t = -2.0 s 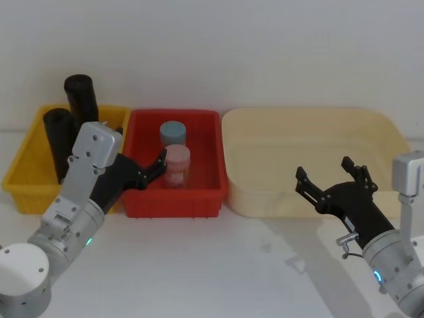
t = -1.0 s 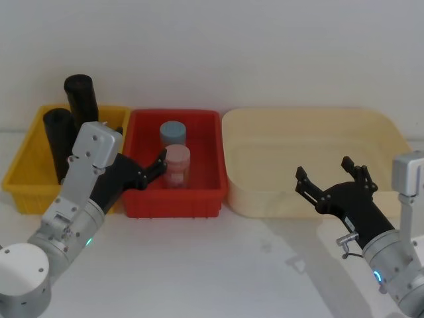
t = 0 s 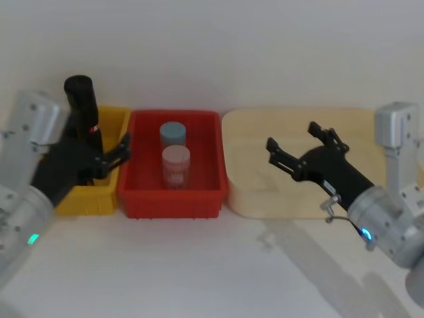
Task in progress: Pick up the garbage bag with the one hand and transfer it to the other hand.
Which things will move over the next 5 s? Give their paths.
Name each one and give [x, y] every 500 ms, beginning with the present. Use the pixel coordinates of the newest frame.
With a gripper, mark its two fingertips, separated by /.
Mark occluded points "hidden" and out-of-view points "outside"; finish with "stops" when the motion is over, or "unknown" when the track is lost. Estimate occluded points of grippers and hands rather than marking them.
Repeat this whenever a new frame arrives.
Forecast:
robot's left gripper: [77, 111]/[126, 135] [17, 126]/[69, 145] [35, 127]/[81, 144] [38, 126]/[82, 140] [42, 122]/[85, 137] [48, 121]/[90, 135] [50, 120]/[92, 134] stops
robot's right gripper: [267, 141]/[307, 124] [212, 113]/[248, 95] [188, 108]/[222, 90] [179, 114]/[212, 95] [180, 124]/[212, 106] [180, 133]/[211, 115] [171, 147]/[201, 128] [161, 154]/[190, 135] [159, 158]/[187, 139] [158, 161]/[186, 141] [158, 162]/[184, 142]

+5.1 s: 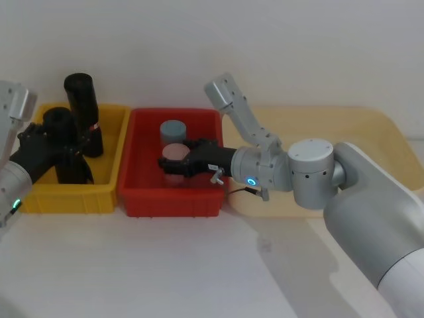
black garbage bag roll: [67, 151] [68, 151] [68, 151] [72, 145] [84, 124] [124, 80] [193, 61] [254, 61] [281, 66] [291, 68] [293, 69]
pink-lidded toothpick jar: [176, 166] [175, 166] [175, 165] [174, 162] [176, 139] [204, 93] [267, 79] [318, 113] [332, 152] stops
robot's left gripper: [54, 120]/[89, 132] [62, 123]/[81, 130] [64, 124]/[79, 129] [69, 120]/[84, 126] [78, 94]/[93, 100] [121, 45]/[136, 53] [193, 28]/[207, 35] [264, 32]/[277, 40] [289, 37]/[302, 45] [297, 39]/[309, 47] [299, 40]/[312, 47]
robot's right gripper: [159, 161]/[183, 143] [162, 159]/[179, 145] [162, 159]/[179, 145] [162, 159]/[180, 145] [159, 133]/[178, 119] [189, 79]/[210, 64] [256, 61]/[280, 46] [315, 86]/[341, 74] [329, 101]/[367, 86] [310, 100]/[347, 83] [294, 100]/[330, 84]

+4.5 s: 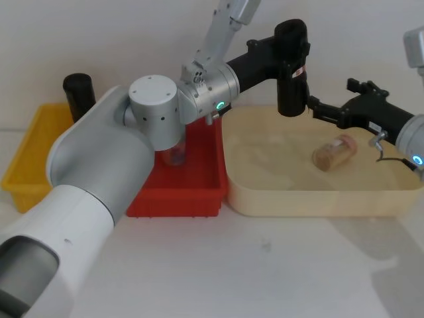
black garbage bag roll: [291, 68] [293, 69] [295, 69] [295, 69] [294, 69] [293, 69] [298, 68] [310, 67] [325, 111] [299, 139] [273, 167]
pink-lidded toothpick jar: [335, 152] [335, 152] [336, 152] [333, 151] [335, 153] [335, 153] [335, 153] [335, 152] [339, 154] [342, 156] [344, 158]
robot's left gripper: [297, 39]/[309, 47] [299, 40]/[312, 47] [300, 40]/[312, 48] [300, 40]/[313, 48] [300, 40]/[313, 48] [300, 40]/[312, 48] [296, 36]/[319, 51] [289, 33]/[324, 55] stops
robot's right gripper: [310, 100]/[347, 83] [294, 100]/[330, 84] [284, 96]/[319, 81] [274, 90]/[309, 75] [275, 84]/[300, 74] [276, 82]/[297, 74] [276, 82]/[297, 73] [293, 78]/[314, 71] [314, 78]/[344, 70] [318, 79]/[357, 70] [321, 79]/[359, 70]

